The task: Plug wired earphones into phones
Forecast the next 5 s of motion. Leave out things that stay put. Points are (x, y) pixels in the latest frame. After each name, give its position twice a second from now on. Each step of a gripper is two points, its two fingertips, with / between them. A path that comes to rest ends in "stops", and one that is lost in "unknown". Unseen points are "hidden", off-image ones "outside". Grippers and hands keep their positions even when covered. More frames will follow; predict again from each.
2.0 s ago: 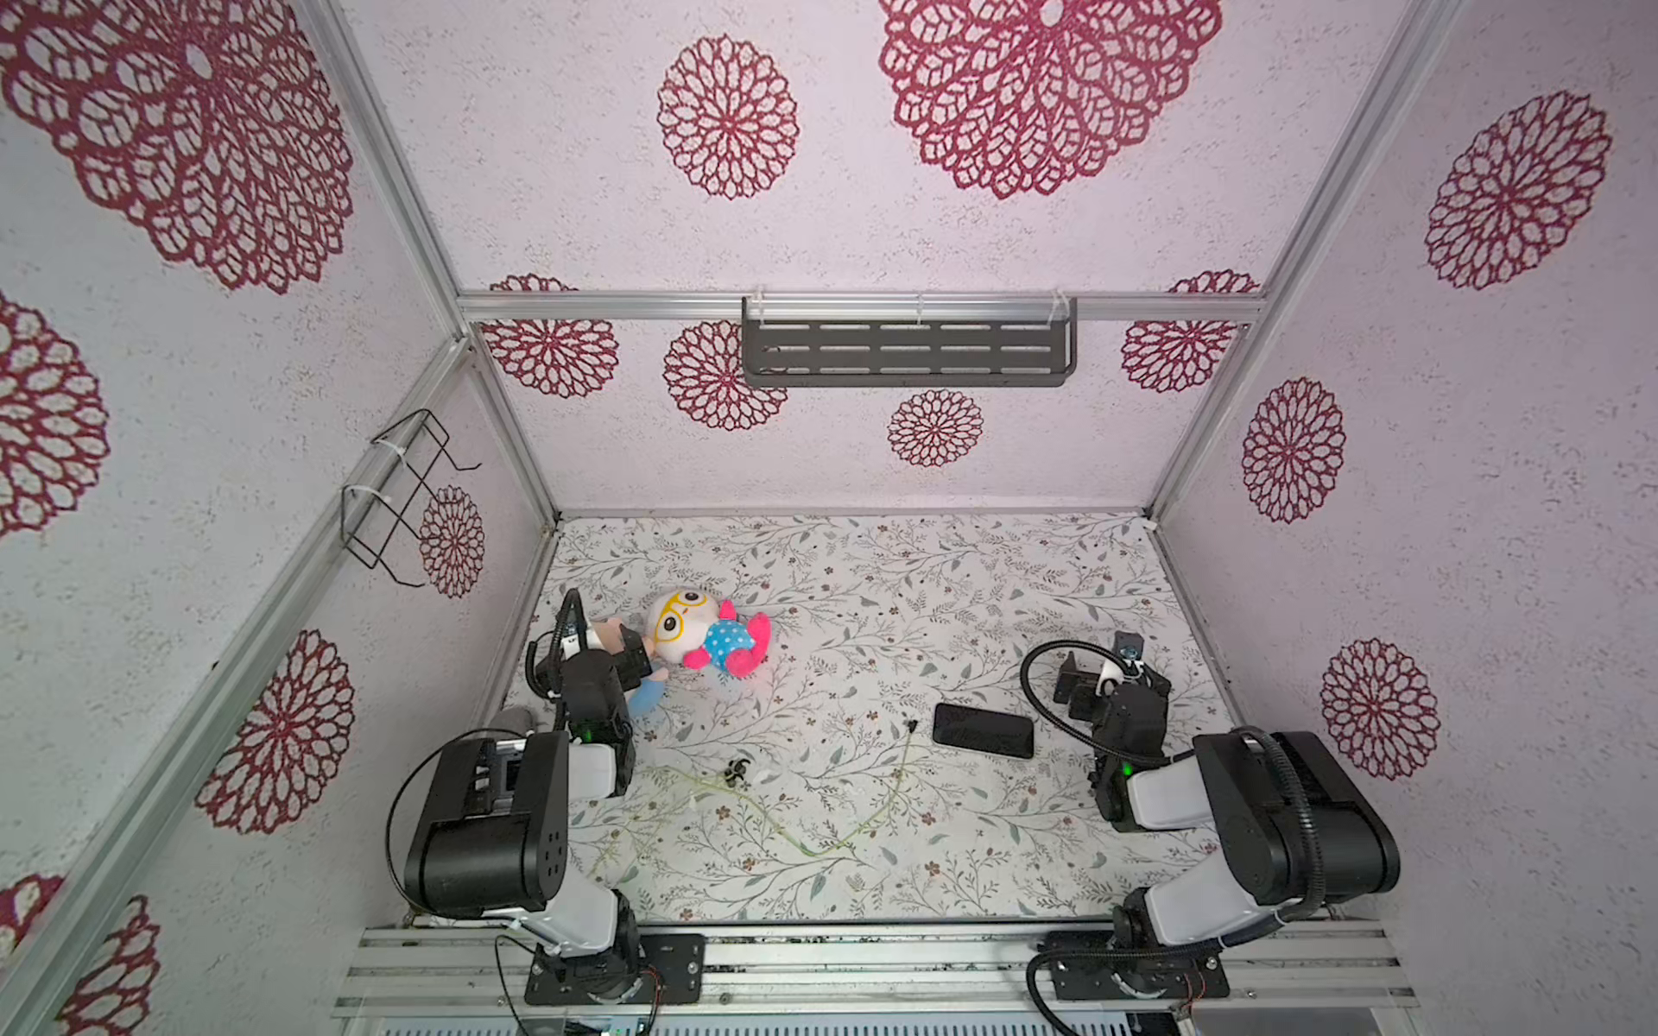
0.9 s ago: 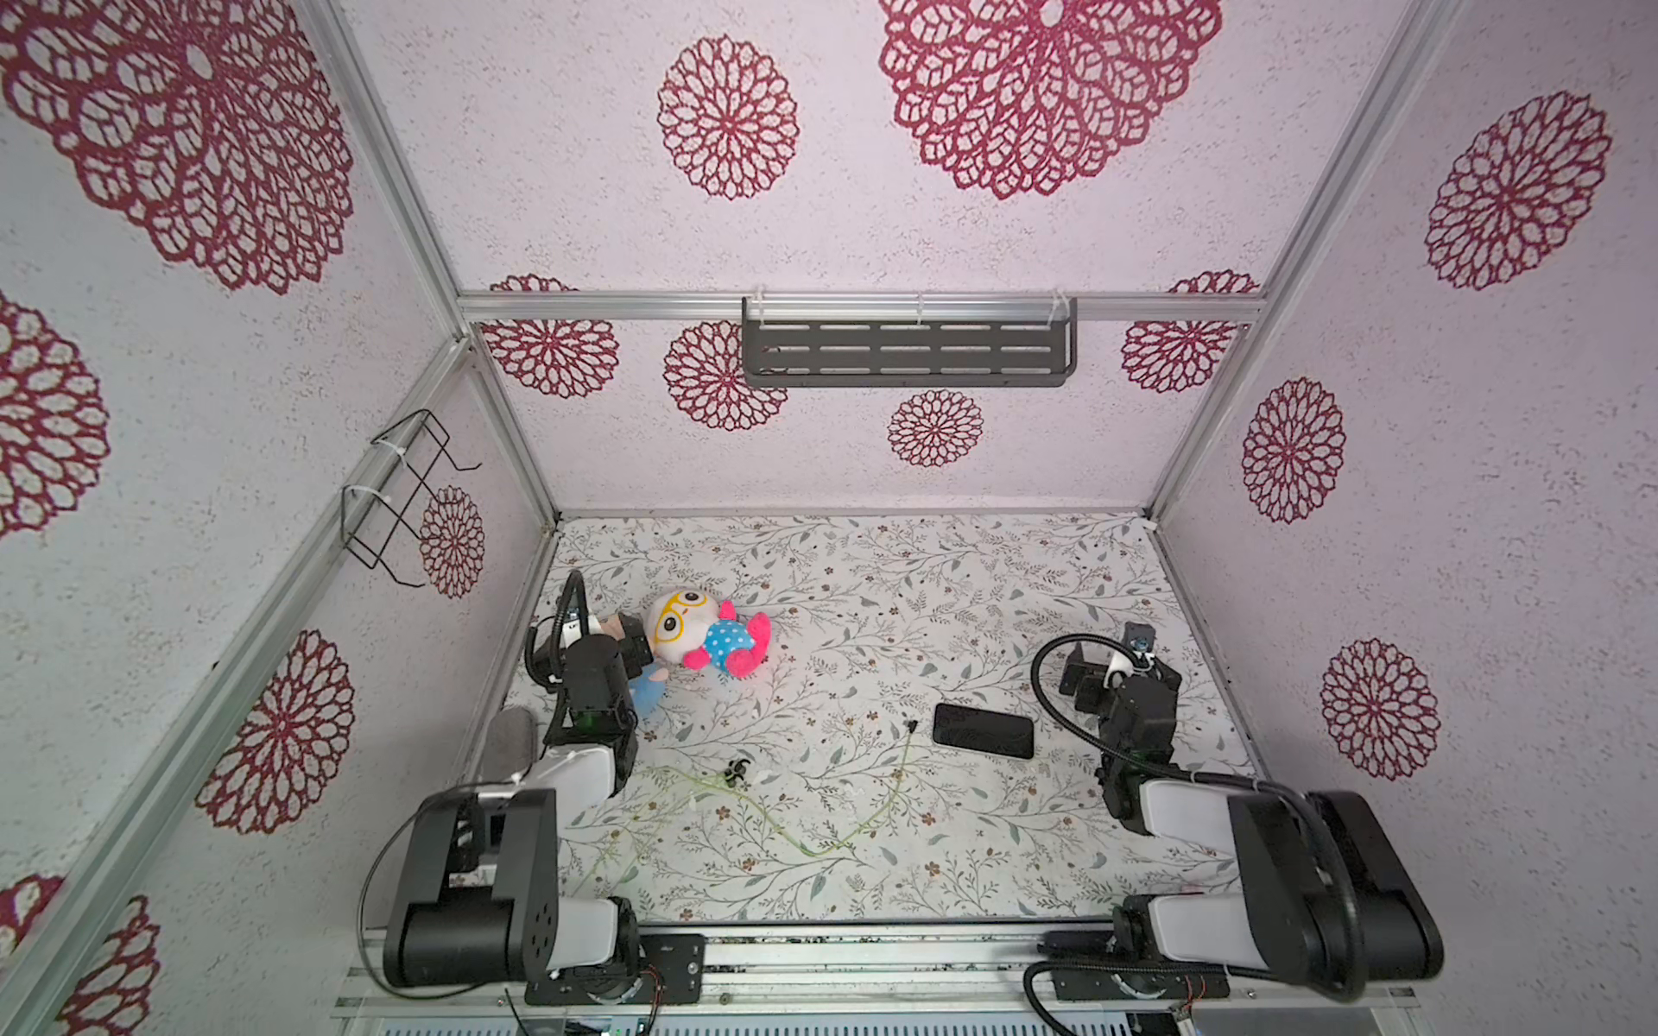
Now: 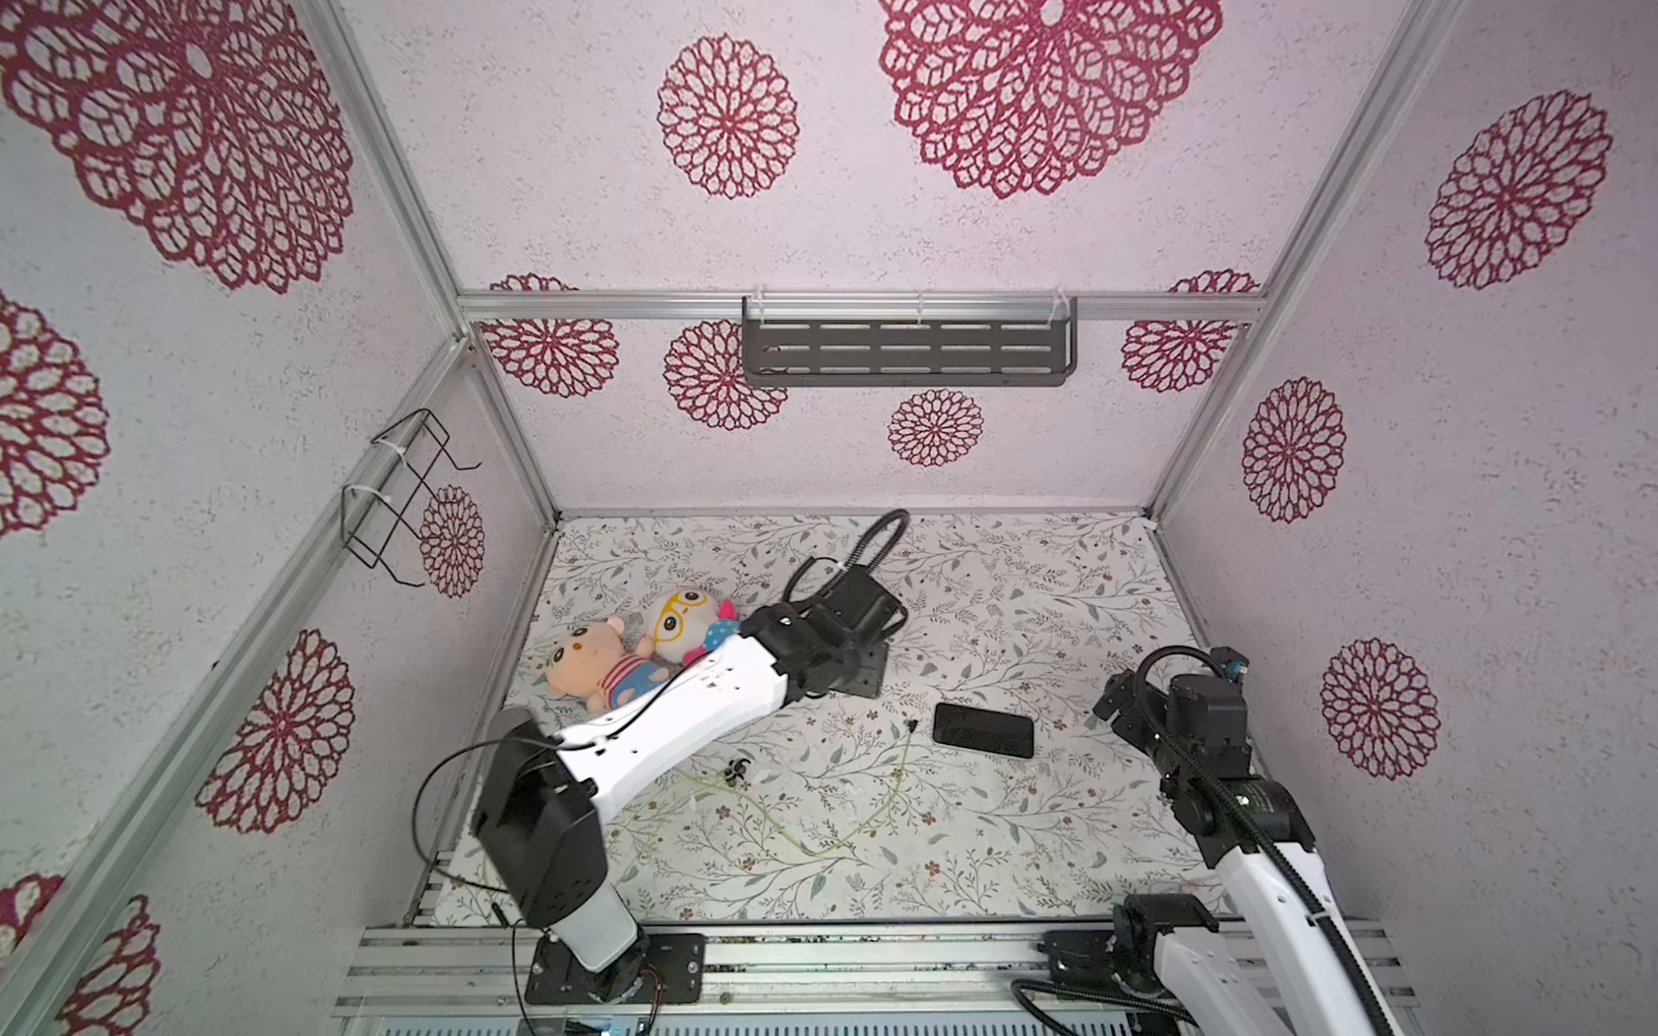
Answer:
yellow-green wired earphones: (811, 805) (811, 805) (811, 805) (811, 805) (811, 805) (811, 805) (795, 777) stops
robot's left gripper: (829, 659)/(873, 667) (894, 710)/(916, 718) (895, 731)/(913, 737) (901, 743)/(913, 747) (906, 744)/(911, 746) (907, 745)/(908, 745) (896, 682)/(897, 682) (897, 699)/(897, 700) (915, 722)/(916, 724) (916, 737)/(916, 739) (914, 738)/(914, 739)
robot's right gripper: (1114, 681)/(1175, 723) (1117, 705)/(1178, 750) (1114, 707)/(1175, 753) (1112, 708)/(1173, 753) (1112, 708)/(1172, 753) (1103, 704)/(1163, 747) (1064, 651)/(1117, 660) (981, 720)/(1002, 658) (956, 726)/(959, 669) (944, 729)/(942, 692) (935, 730)/(933, 706)

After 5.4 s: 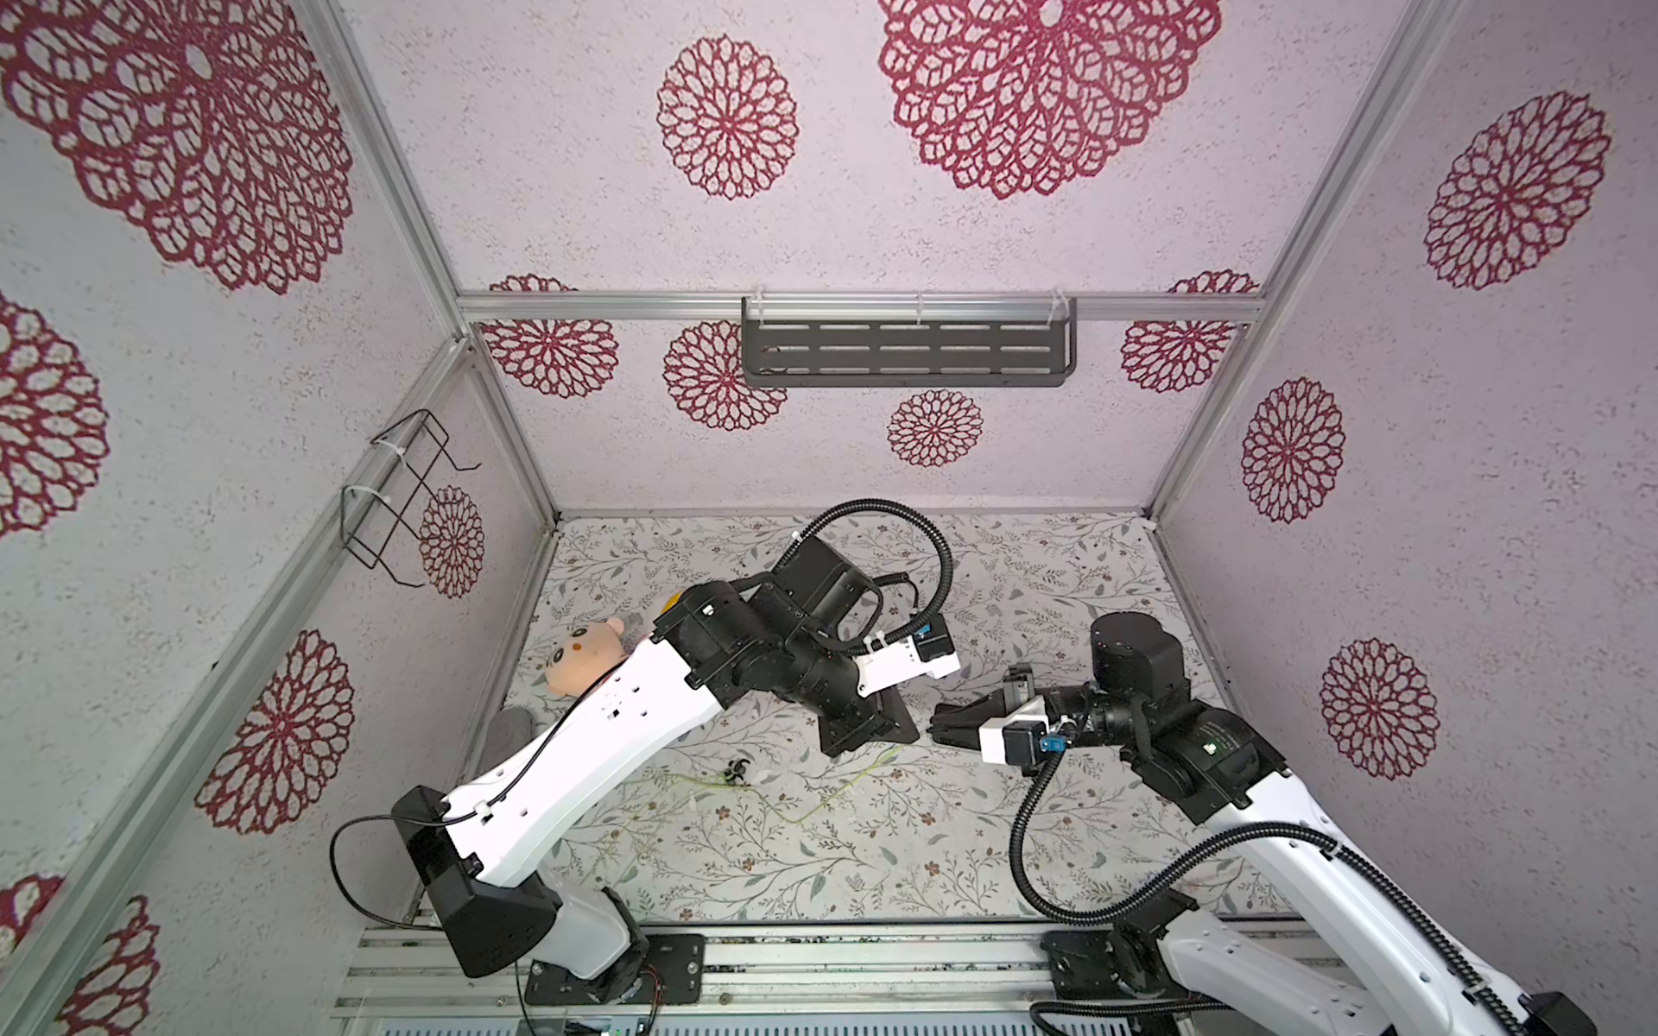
yellow-green wired earphones: (800, 780) (800, 786) (805, 787) (810, 787) (815, 787) (819, 787) (819, 787) (812, 784) (776, 766) (760, 756) (759, 754)
robot's left gripper: (914, 739)/(915, 740) (902, 699)/(917, 743) (909, 679)/(923, 748) (942, 702)/(946, 731) (948, 718)/(950, 742) (950, 718)/(952, 741) (950, 725)/(952, 737) (945, 727)/(946, 735) (815, 633)/(819, 636) (782, 616)/(785, 616) (790, 624)/(793, 625)
robot's right gripper: (932, 730)/(931, 720) (933, 726)/(933, 720) (944, 742)/(944, 736) (946, 740)/(946, 735) (945, 733)/(946, 729) (944, 733)/(945, 728) (943, 733)/(943, 728) (940, 747)/(948, 694) (935, 720)/(953, 639) (960, 731)/(969, 669) (967, 746)/(976, 690)

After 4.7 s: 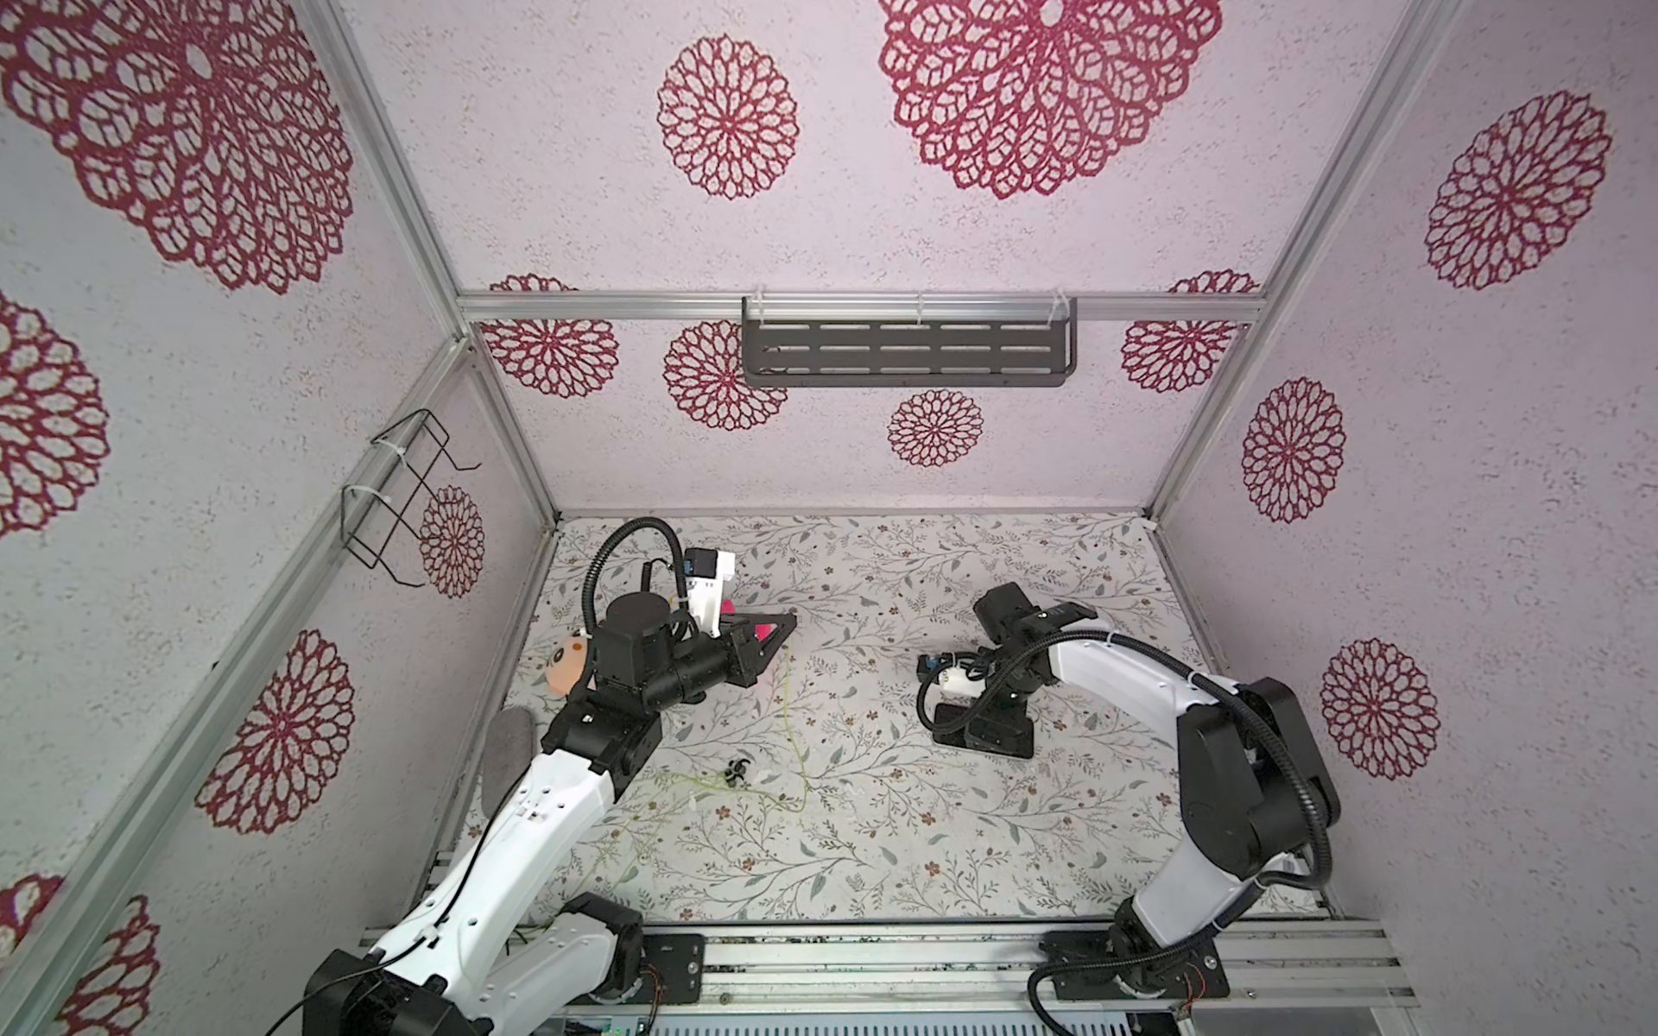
black smartphone: (982, 730) (982, 730) (982, 730) (980, 730) (972, 723) (959, 710) (946, 698) (940, 693) stops
yellow-green wired earphones: (759, 754) (759, 754) (761, 755) (762, 756) (768, 762) (779, 770) (789, 779) stops
robot's left gripper: (789, 621)/(792, 621) (790, 626)/(793, 627) (790, 629)/(793, 629) (790, 631)/(793, 631) (788, 634)/(792, 635) (817, 648)/(821, 649) (860, 661)/(864, 662) (872, 658)/(877, 659) stops
robot's right gripper: (973, 746)/(982, 688) (963, 749)/(970, 694) (966, 760)/(972, 705) (964, 749)/(968, 707) (958, 751)/(960, 709) (933, 725)/(940, 676) (912, 715)/(920, 661) (904, 709)/(915, 656) stops

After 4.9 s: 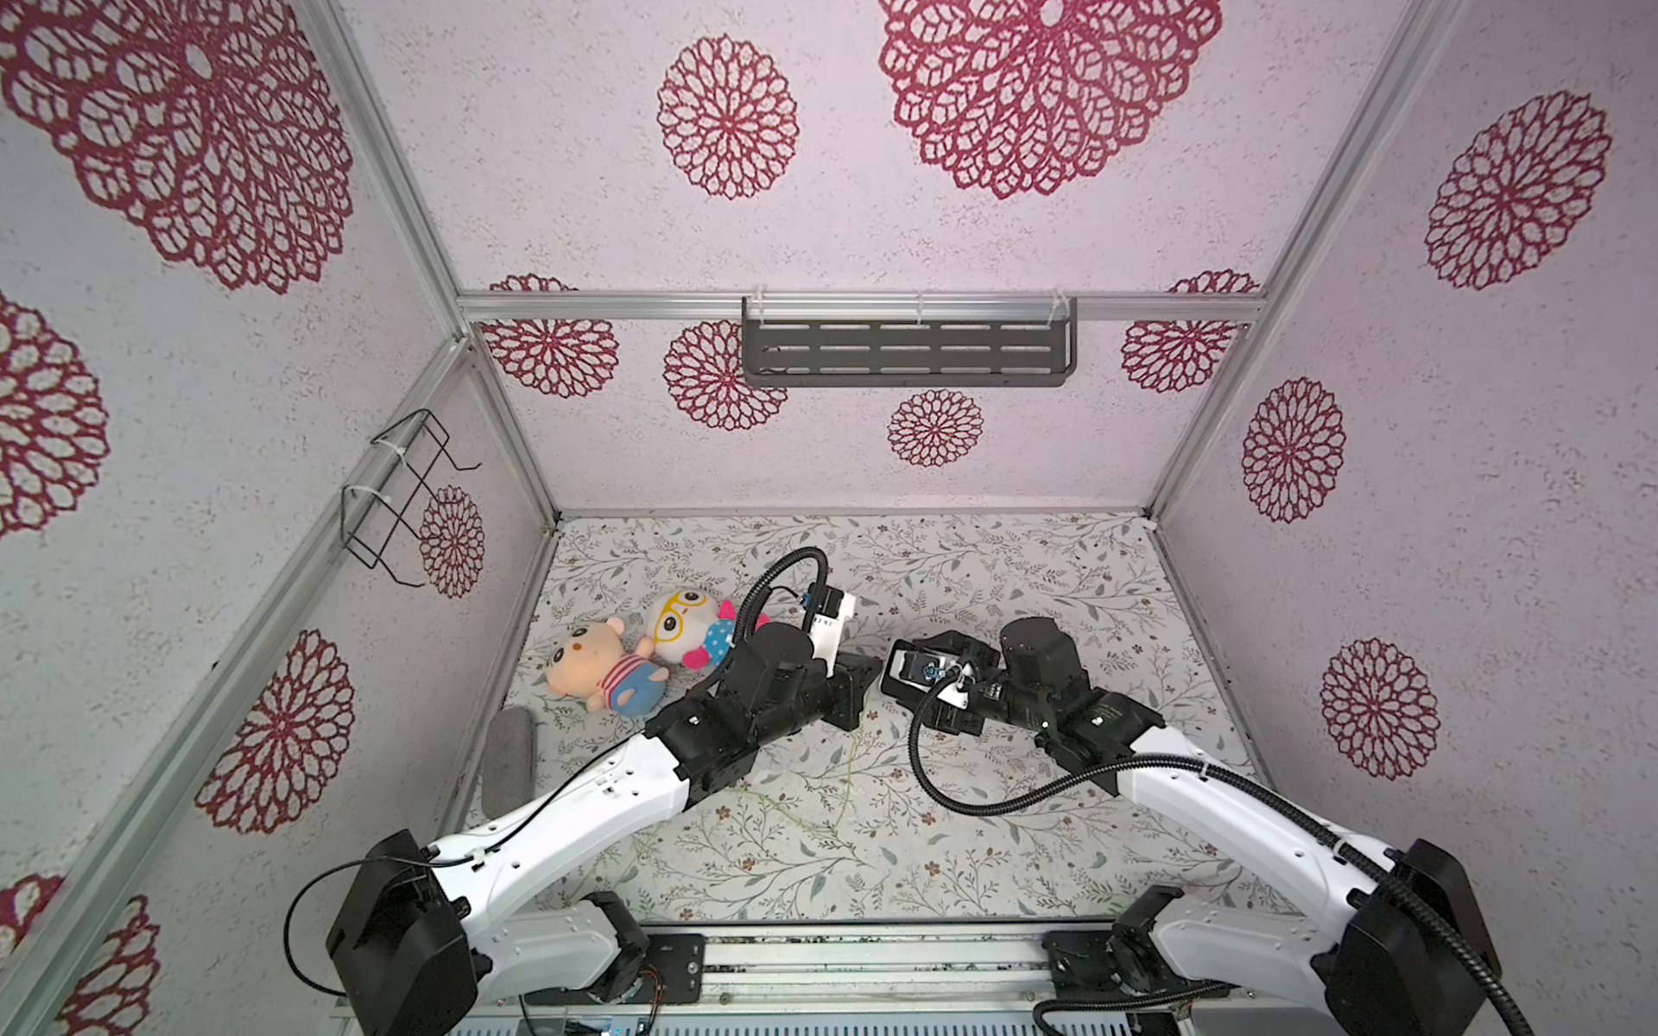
black smartphone: (935, 684) (937, 688) (942, 691) (944, 696) (946, 706) (949, 713) (952, 719) (959, 725) (969, 735) (990, 753) (995, 756)
yellow-green wired earphones: (793, 780) (795, 782) (797, 784) (798, 787) (798, 790) (798, 793) (801, 796) (804, 798) (807, 802) stops
robot's left gripper: (875, 664)/(879, 666) (878, 669)/(883, 671) (882, 676)/(887, 678) (883, 682)/(887, 683) (885, 691)/(889, 693) (888, 695)/(892, 697) (899, 698)/(902, 699) (893, 700)/(908, 706) (817, 653)/(872, 668) (760, 632)/(821, 642) (737, 625)/(803, 639)
robot's right gripper: (900, 698)/(914, 646) (904, 702)/(918, 650) (908, 708)/(922, 657) (910, 715)/(923, 663) (912, 724)/(925, 672) (914, 729)/(928, 676) (923, 733)/(938, 682) (927, 737)/(941, 686) (942, 748)/(956, 698) (973, 771)/(985, 726) (969, 779)/(981, 720)

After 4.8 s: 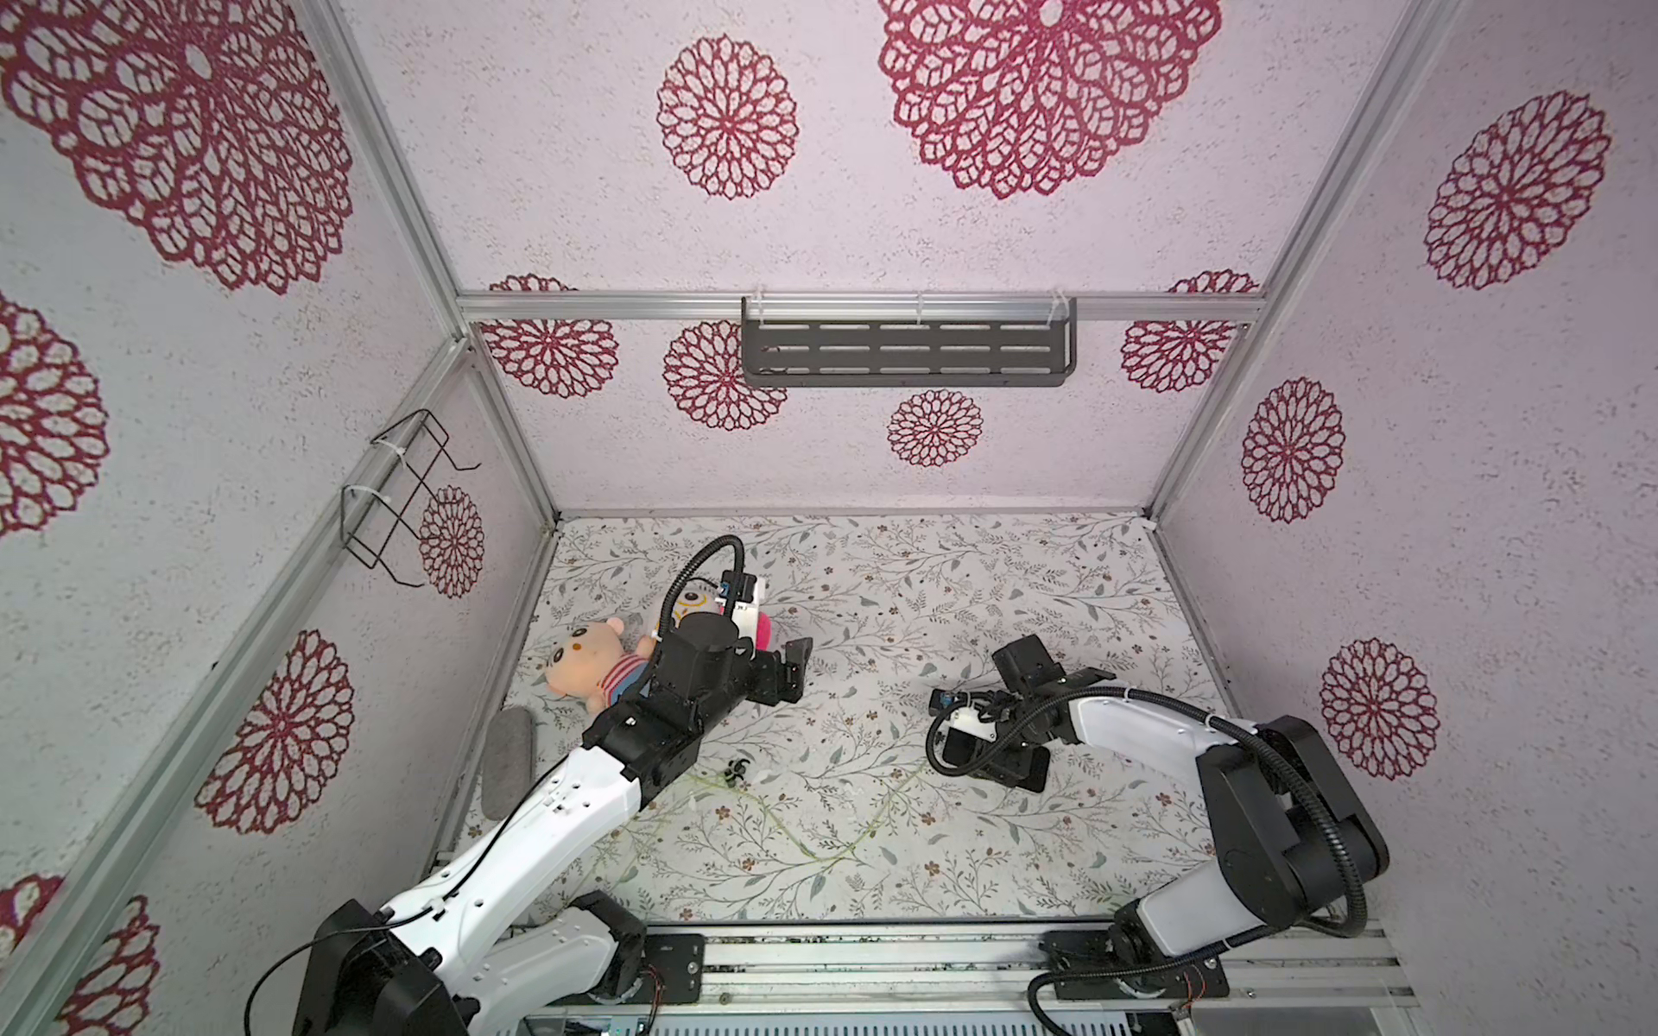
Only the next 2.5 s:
robot's left gripper: (746, 630)/(809, 643) (702, 619)/(772, 631) (557, 649)/(626, 614) (534, 695)/(600, 660) (557, 680)/(623, 655) (550, 649)/(614, 625)
robot's right gripper: (973, 773)/(983, 727) (959, 742)/(982, 681) (1009, 654)/(1074, 630) (1056, 666)/(1125, 667) (1069, 658)/(1137, 665) (1069, 655)/(1137, 663)

